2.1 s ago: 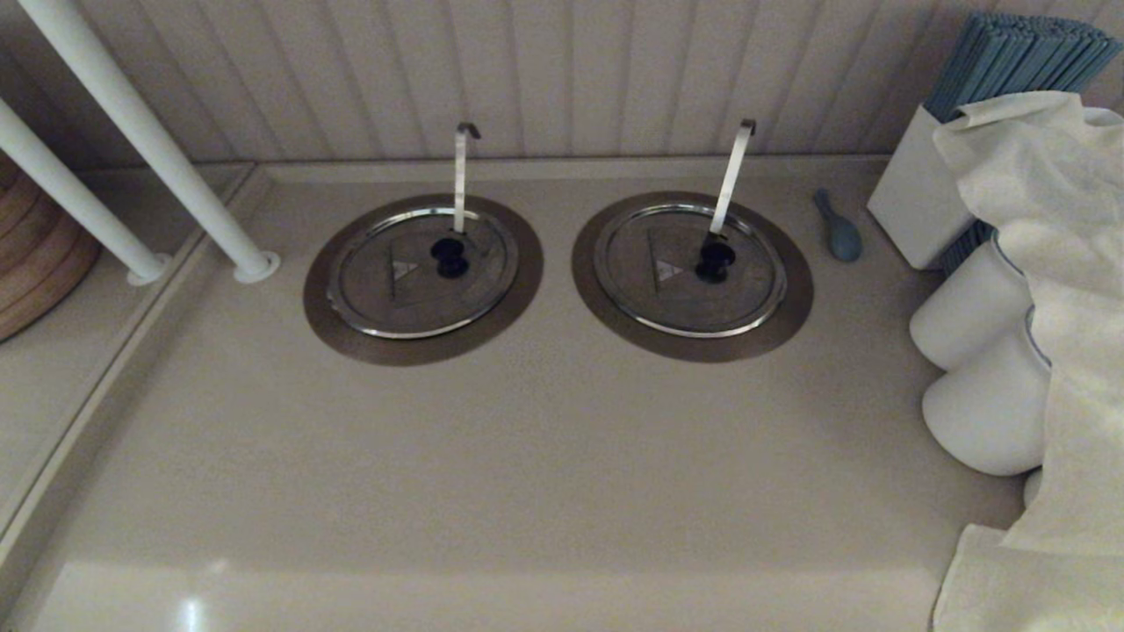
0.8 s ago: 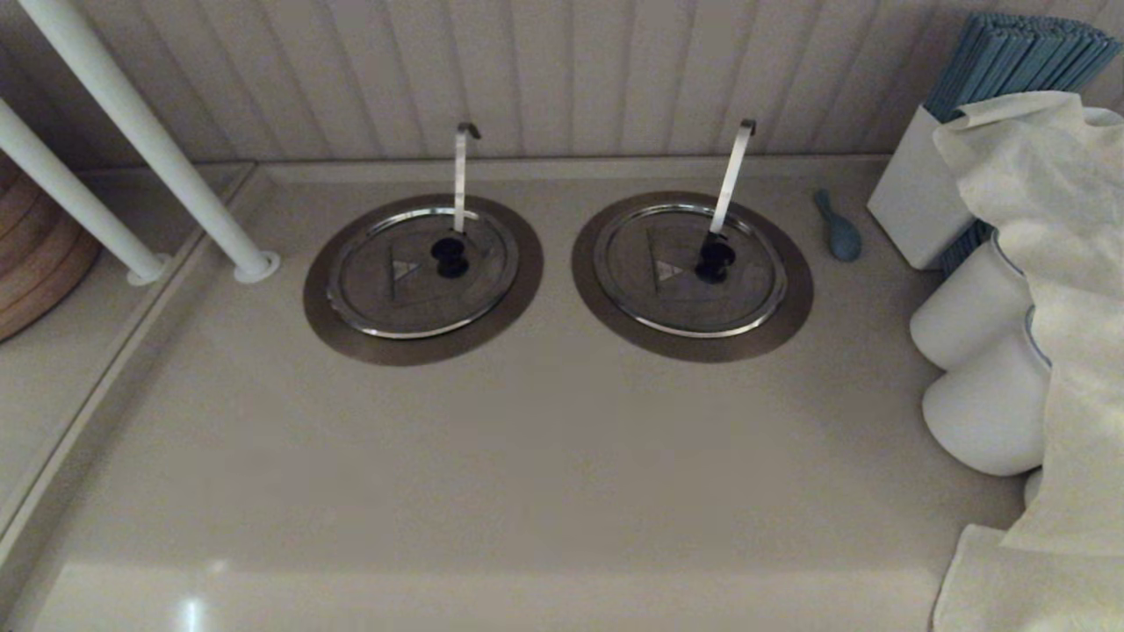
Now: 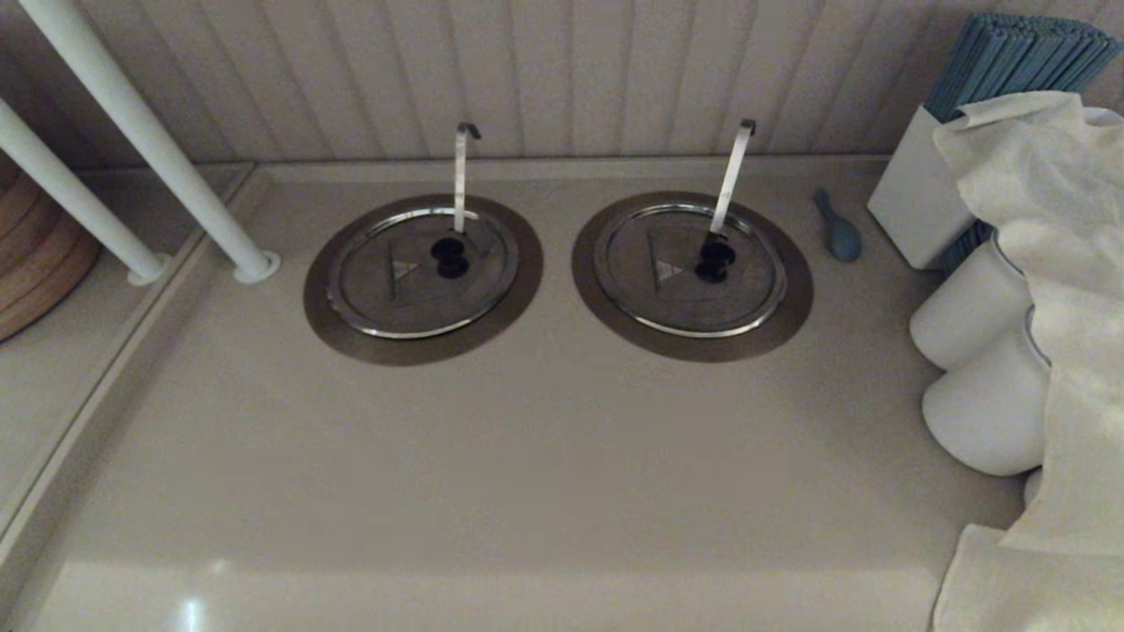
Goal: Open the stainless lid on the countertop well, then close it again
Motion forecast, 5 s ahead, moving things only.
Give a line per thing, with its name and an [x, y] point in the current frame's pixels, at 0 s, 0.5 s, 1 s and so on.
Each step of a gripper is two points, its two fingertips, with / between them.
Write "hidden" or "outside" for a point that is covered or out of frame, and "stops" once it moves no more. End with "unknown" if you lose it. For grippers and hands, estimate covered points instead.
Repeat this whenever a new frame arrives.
robot's left gripper: outside outside outside [219, 188]/[223, 187] [327, 196]/[331, 196] [377, 196]/[380, 196] [391, 226]/[436, 218] [413, 237]/[476, 221] [409, 238]/[480, 224] [409, 258]/[481, 244] [409, 260]/[480, 245]

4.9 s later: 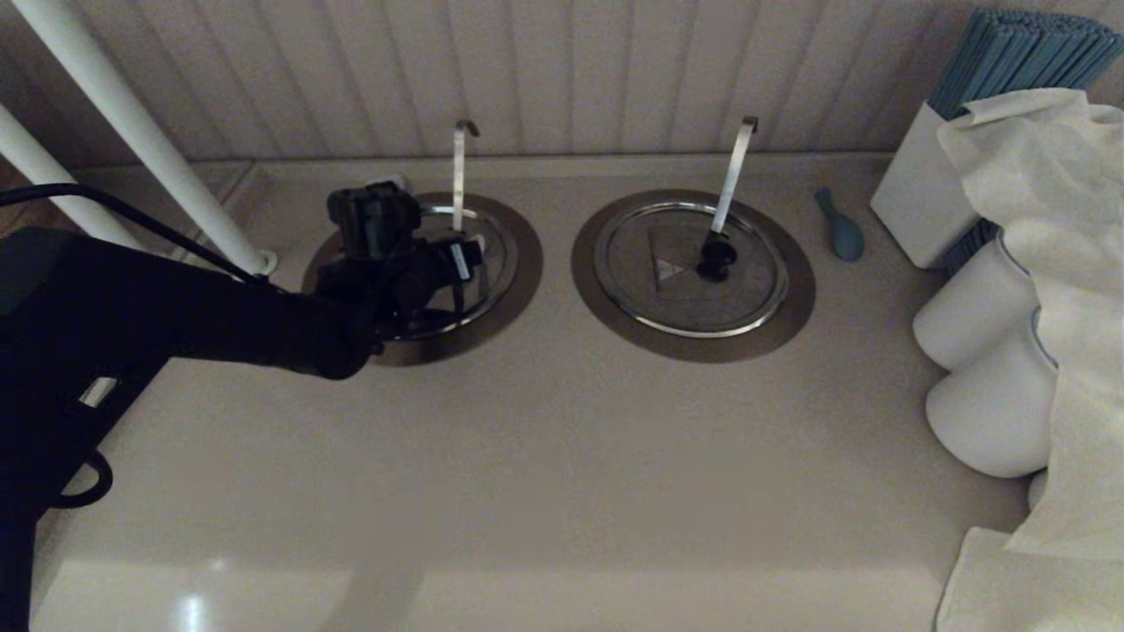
robot's left gripper: [409, 262]/[480, 247] [405, 252]/[476, 239] [406, 265]/[477, 254] [411, 268]/[483, 265] [410, 272]/[483, 273] [394, 266]/[467, 270] [389, 261]/[464, 263] [389, 259]/[464, 261] [382, 249]/[459, 250] [371, 239]/[449, 239] [352, 228]/[432, 226]

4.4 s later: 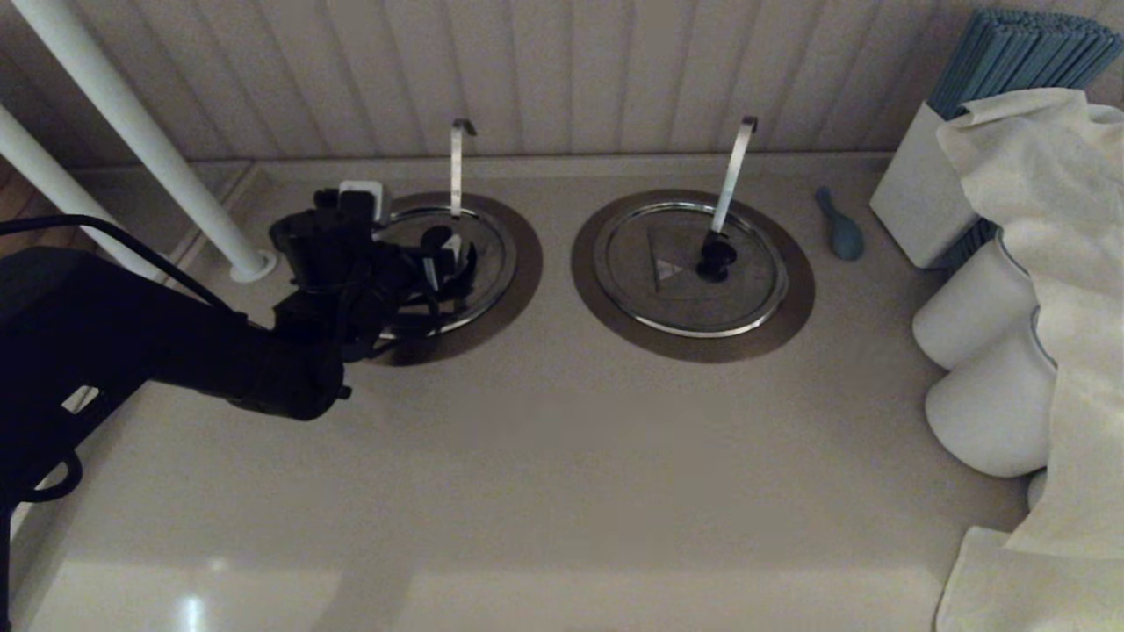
hinged stainless lid with black knob: [428, 256] [420, 253] [412, 250] [403, 247] [388, 244] [377, 244] [364, 244] [352, 246] [344, 257] [339, 265] [339, 265]
robot's left gripper: [374, 241]/[451, 241] [357, 230]/[436, 229] [341, 221]/[422, 219] [313, 209]/[397, 205] [292, 201]/[378, 195] [276, 196]/[364, 189] [252, 190]/[341, 182] [228, 184]/[319, 174] [199, 171]/[291, 155] [229, 181]/[317, 165] [239, 209]/[326, 195]

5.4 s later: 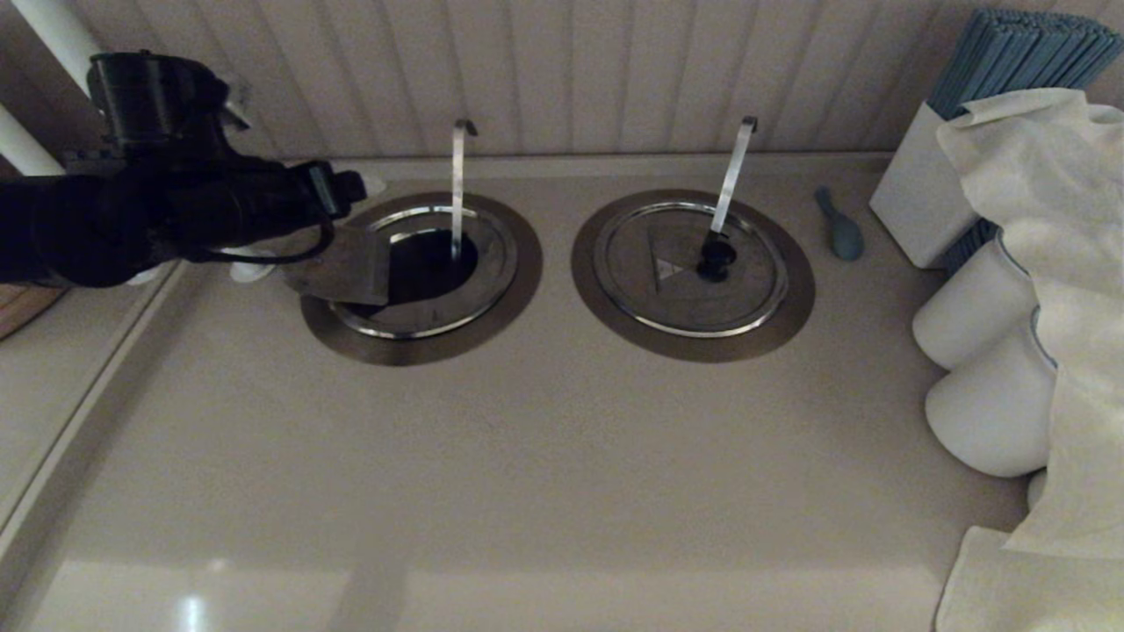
steel ladle with hooked handle: [458, 218] [458, 218] [458, 218] [458, 218] [458, 218] [458, 218] [462, 217] [454, 208] [435, 190] [415, 174] [400, 178]
robot's left gripper: [296, 211]/[376, 189] [387, 219]/[461, 202] [415, 232]/[485, 213] [431, 233]/[498, 210] [443, 228]/[508, 204] [444, 232]/[509, 210] [459, 228]/[491, 218] [467, 214]/[473, 212] [431, 181]/[434, 179] [423, 163]/[426, 162] [431, 174]/[435, 174]

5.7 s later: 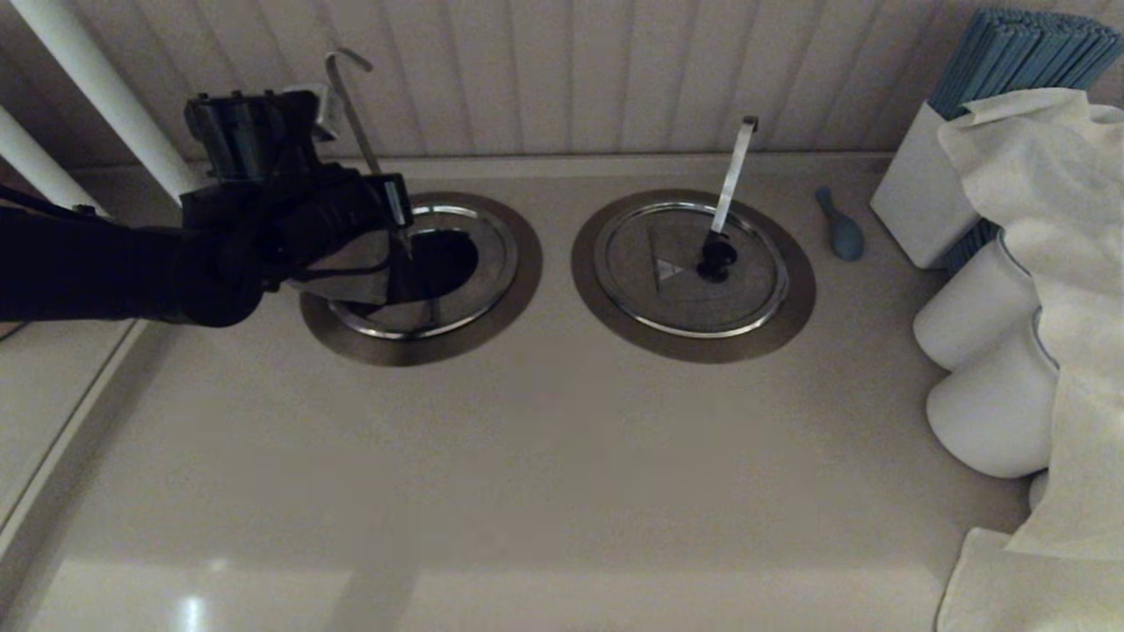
steel ladle with hooked handle: [379, 183] [394, 161] [387, 168] [366, 173] [387, 177] [405, 181] [376, 179] [375, 183] [394, 193] [412, 204] [448, 197]
robot's left gripper: [391, 185]/[396, 185] [399, 152]/[403, 151] [400, 171]/[404, 171] [371, 170]/[375, 169] [387, 157]/[391, 156] [420, 187]/[424, 187] [388, 184]/[392, 183] [384, 181]/[388, 181] [409, 186]/[413, 186] [420, 203]/[424, 203] [410, 210]/[454, 205]

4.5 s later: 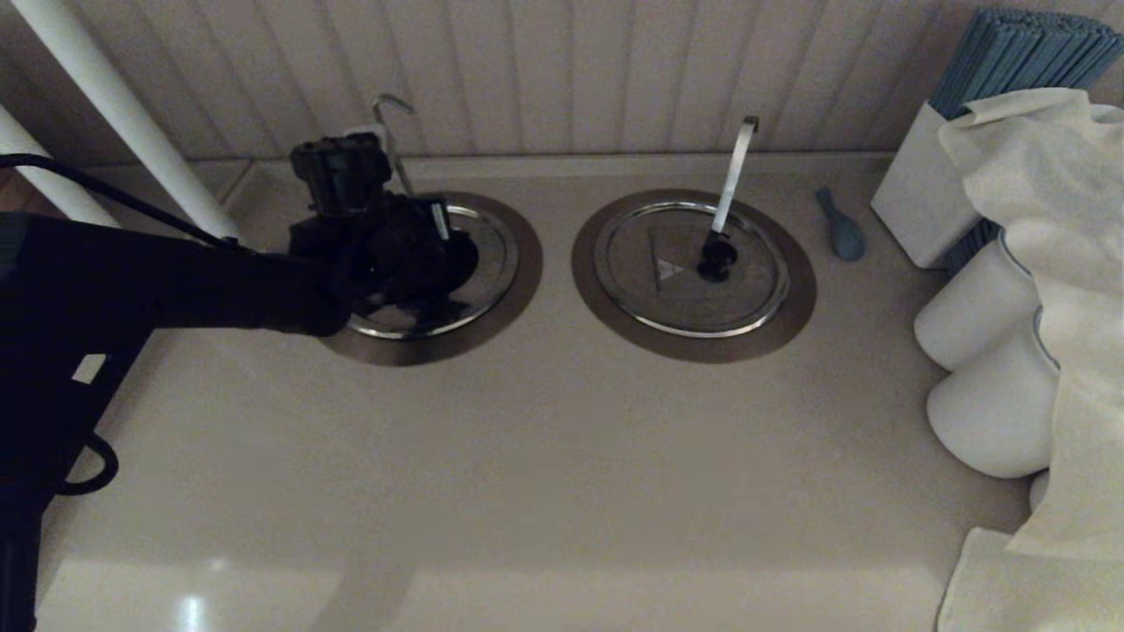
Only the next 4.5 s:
steel ladle with hooked handle: [413, 205] [448, 196] [451, 193] [447, 192] [457, 193] [454, 196] [460, 218] stops
robot's left gripper: [422, 205]/[425, 204] [409, 210]/[454, 205] [391, 203]/[456, 194] [355, 189]/[430, 178] [332, 179]/[412, 166] [311, 176]/[391, 156] [283, 197]/[366, 176] [254, 201]/[339, 166] [226, 216]/[317, 184] [224, 238]/[318, 212]

